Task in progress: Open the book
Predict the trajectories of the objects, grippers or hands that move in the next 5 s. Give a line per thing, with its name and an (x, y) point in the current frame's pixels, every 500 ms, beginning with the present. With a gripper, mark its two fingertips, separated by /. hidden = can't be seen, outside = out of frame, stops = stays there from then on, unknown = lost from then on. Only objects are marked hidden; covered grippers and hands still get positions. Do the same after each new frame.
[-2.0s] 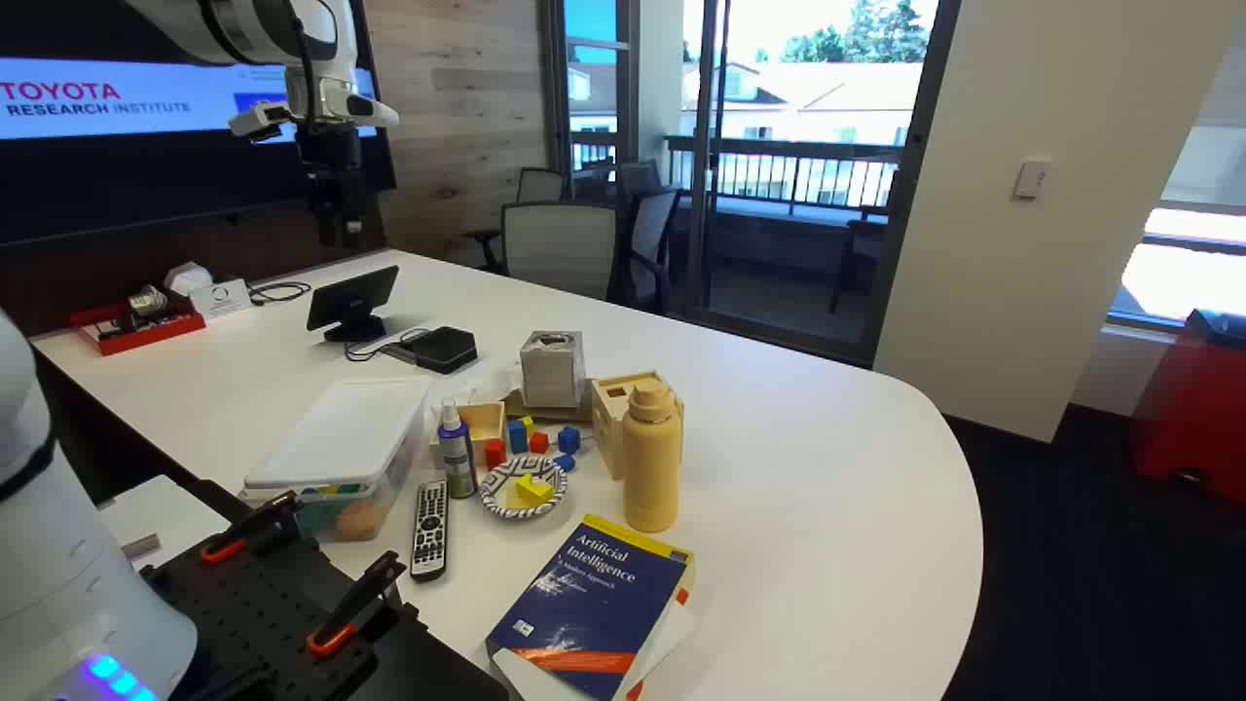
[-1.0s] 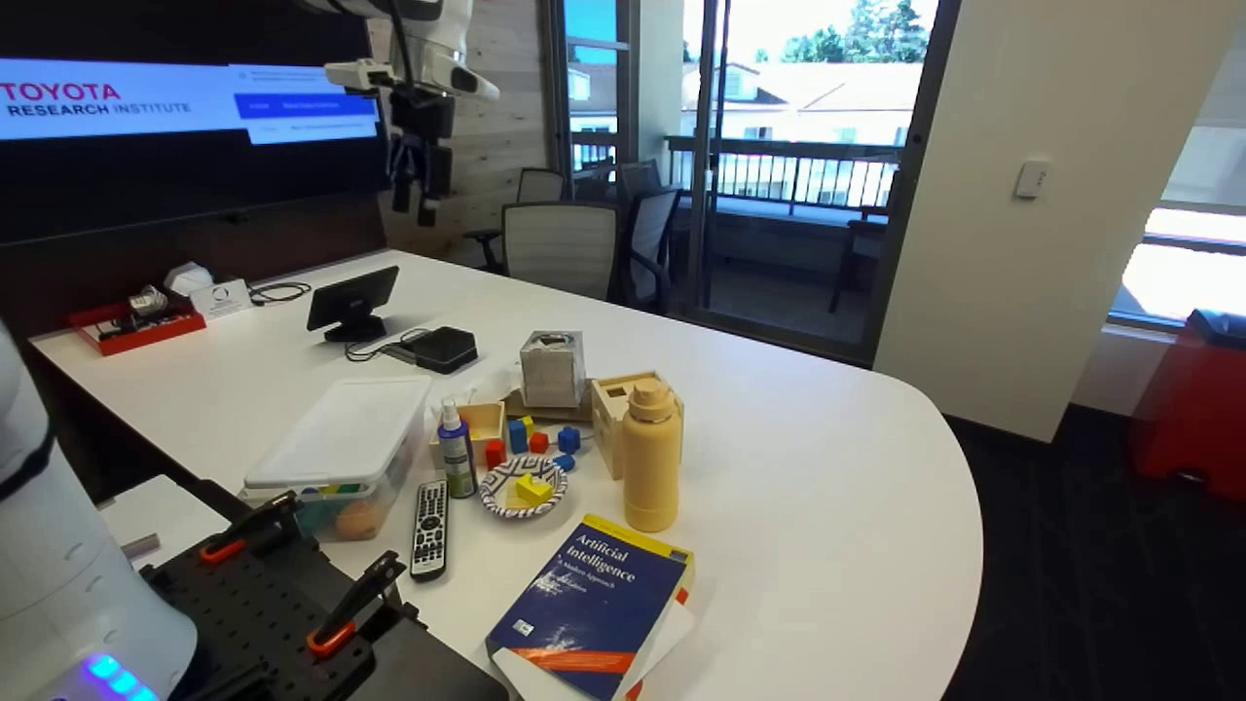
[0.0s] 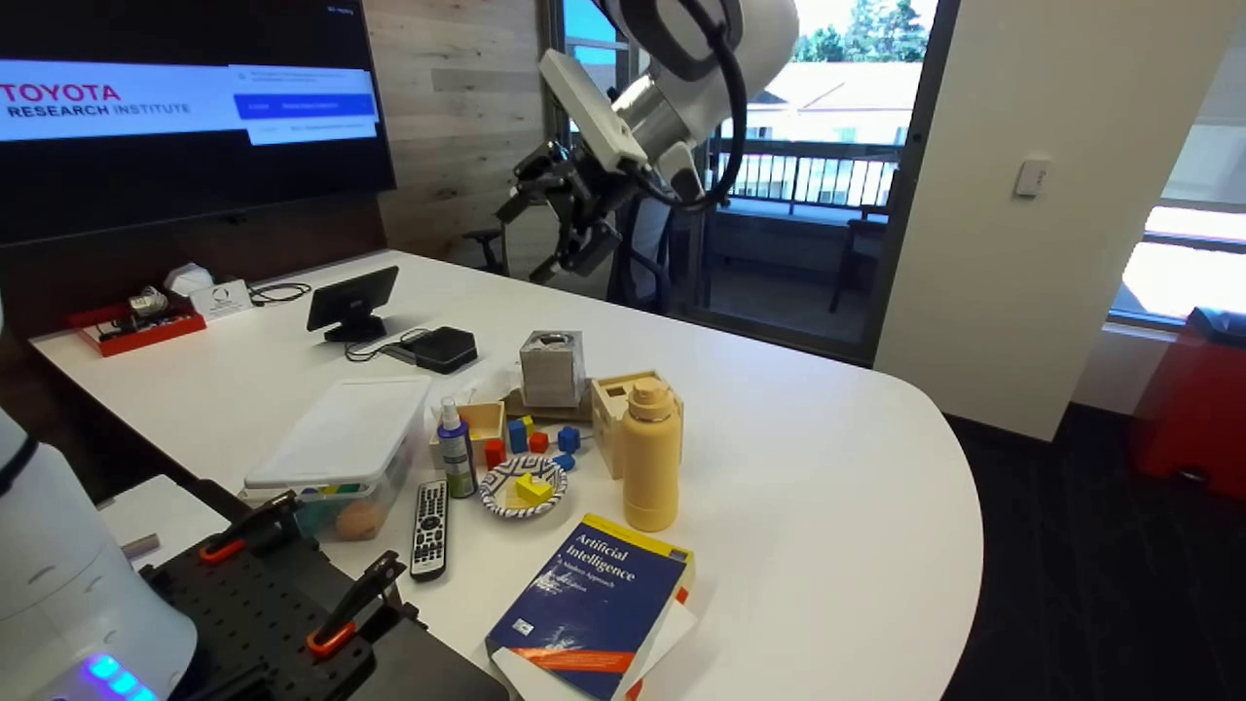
gripper: (537, 282)/(506, 225) (546, 295)/(516, 235) (564, 313)/(540, 252) (650, 372)/(635, 305) (692, 452)/(678, 381) (702, 529)/(688, 455) (709, 594)/(694, 518) (696, 632)/(681, 554) (684, 644)/(669, 566) (655, 645)/(643, 570) (652, 639)/(639, 565)

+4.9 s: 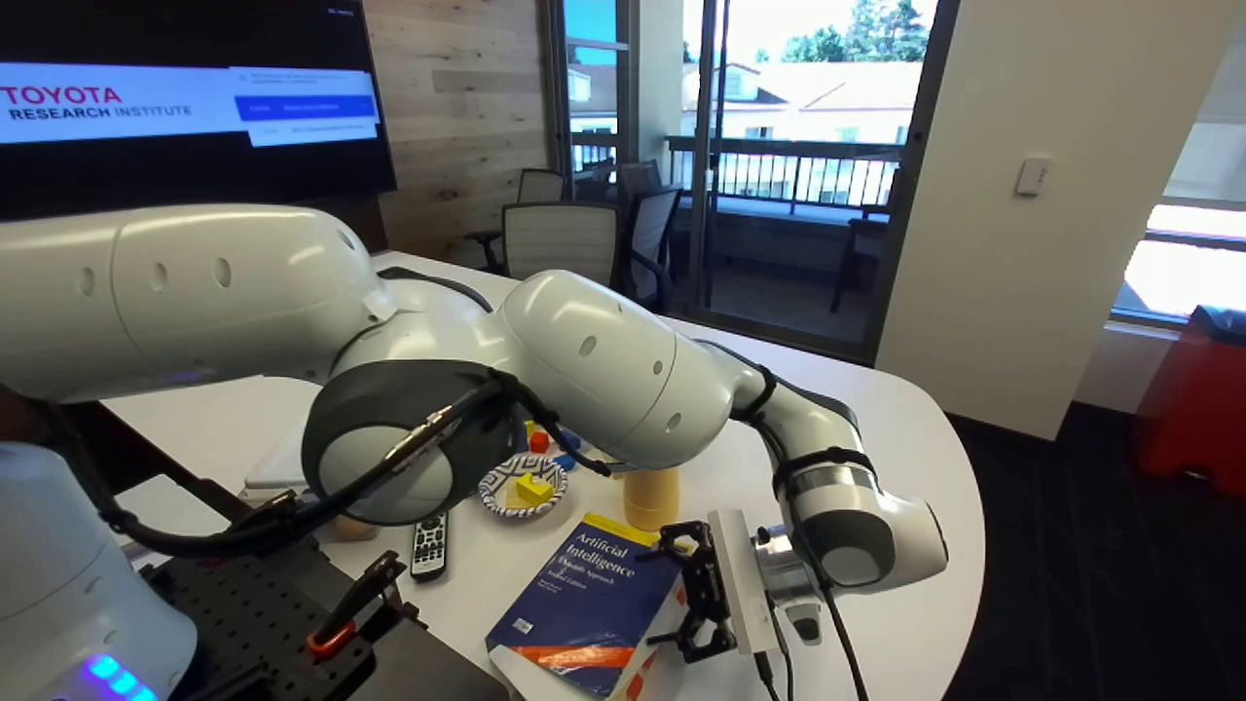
blue Artificial Intelligence textbook: (592, 608) (591, 605) (590, 603) (590, 602) (590, 602) (587, 597) (577, 589) (562, 583) (557, 584) (552, 585) (545, 582)
yellow water bottle: (652, 458) (652, 458) (652, 458) (652, 458) (652, 458) (652, 458) (649, 459) (636, 461) (613, 459) (590, 457) (568, 469)
gripper: (652, 639)/(639, 566) (641, 615)/(630, 543) (618, 586)/(610, 515) (599, 541)/(595, 468) (589, 534)/(585, 463) (562, 530)/(561, 461) (538, 515)/(537, 448) (510, 519)/(506, 454) (488, 519)/(483, 456) (473, 535)/(464, 472) (484, 521)/(475, 459)

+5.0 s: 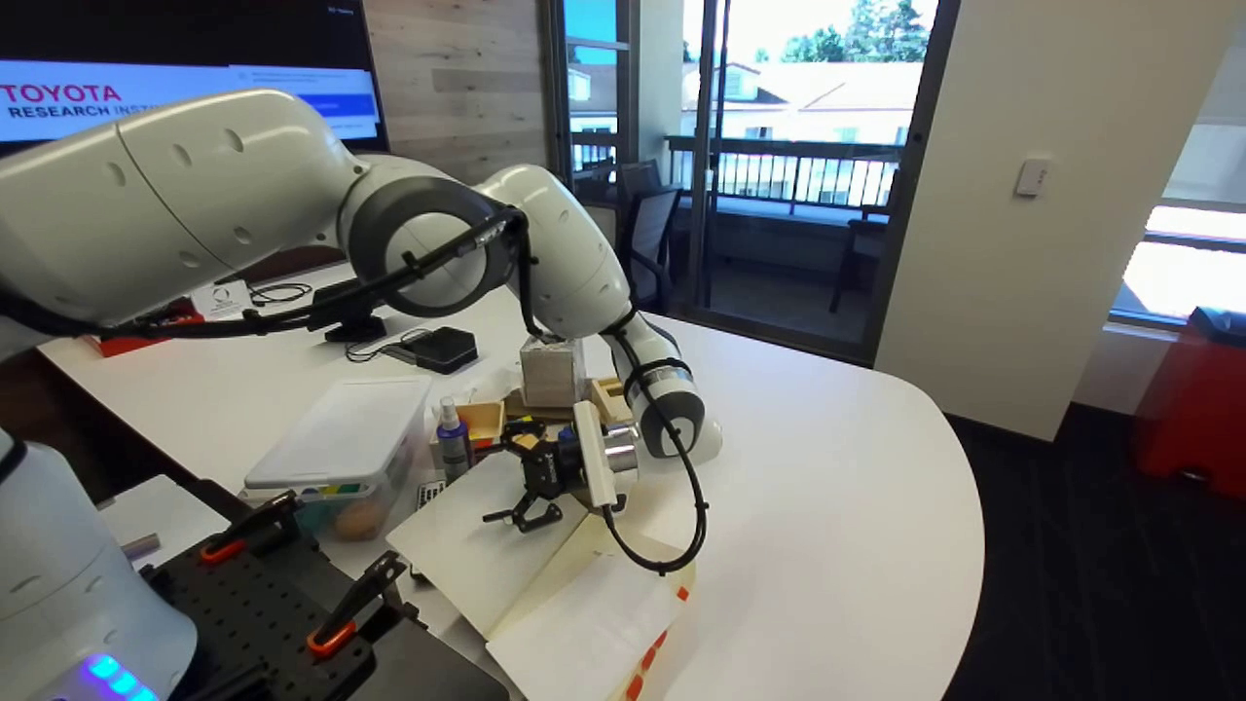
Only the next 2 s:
gripper: (484, 521)/(475, 459) (521, 481)/(510, 424) (568, 453)/(549, 400) (595, 432)/(569, 382) (591, 433)/(564, 385)

